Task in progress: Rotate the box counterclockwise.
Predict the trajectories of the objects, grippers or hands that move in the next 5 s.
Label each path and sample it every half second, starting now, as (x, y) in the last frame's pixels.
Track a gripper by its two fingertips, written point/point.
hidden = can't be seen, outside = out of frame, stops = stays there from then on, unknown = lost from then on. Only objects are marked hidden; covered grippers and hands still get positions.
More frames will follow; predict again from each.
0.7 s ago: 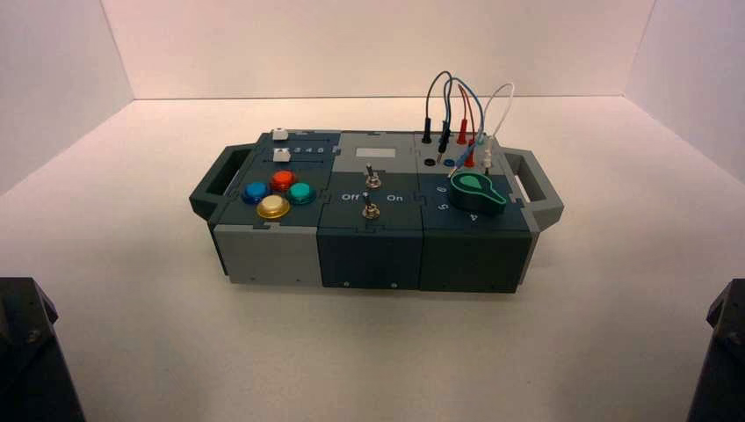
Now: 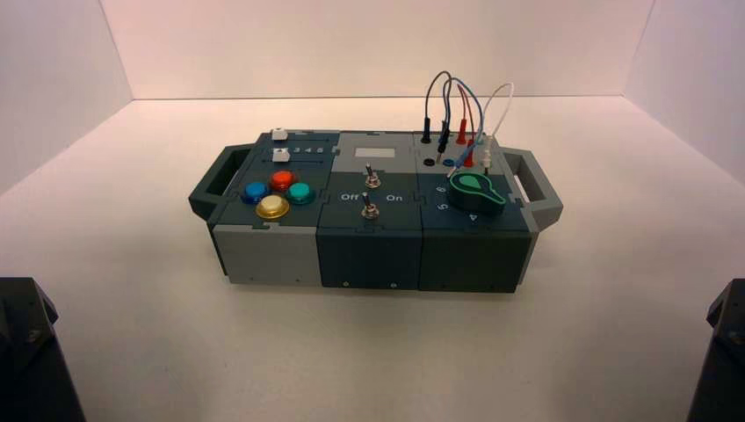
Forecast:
control box with buttons and wires: (375, 209) (375, 209) (375, 209) (375, 209) (375, 209) (375, 209) (374, 209) (372, 209) (369, 209) (361, 211) (354, 213)
robot's left gripper: outside outside (266, 58)/(266, 58) (307, 113)/(308, 113) (313, 127)/(314, 127) (313, 129)/(313, 129) (312, 134)/(312, 134) (308, 140)/(308, 140) (312, 148)/(312, 148) (300, 157)/(301, 157) (284, 169)/(285, 169)
robot's right gripper: outside (568, 14)/(569, 14) (507, 101)/(507, 101) (478, 221)/(479, 221) (458, 270)/(459, 270) (466, 302)/(468, 301) (471, 298)/(471, 298) (494, 282)/(494, 281) (506, 261)/(507, 261) (512, 238)/(513, 238) (497, 219)/(498, 219)

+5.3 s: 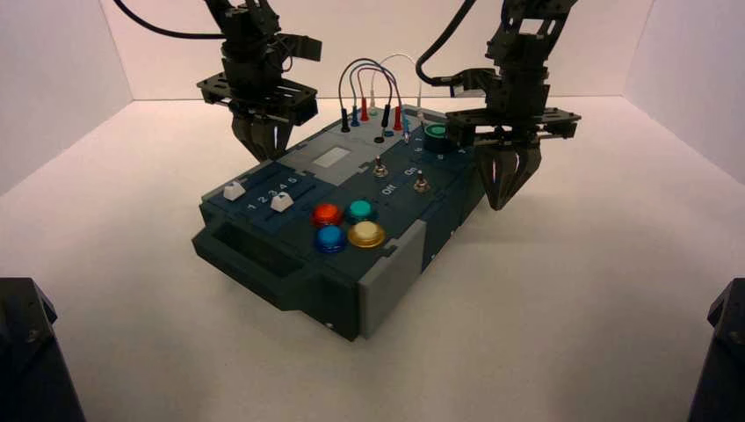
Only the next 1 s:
control box with buttons and wires: (353, 215) (365, 217) (376, 217)
robot's left gripper: (281, 175)/(281, 175) (285, 181)/(286, 182) (294, 186)/(294, 186)
robot's right gripper: (492, 208)/(493, 208) (490, 189)/(490, 189) (480, 169)/(480, 169)

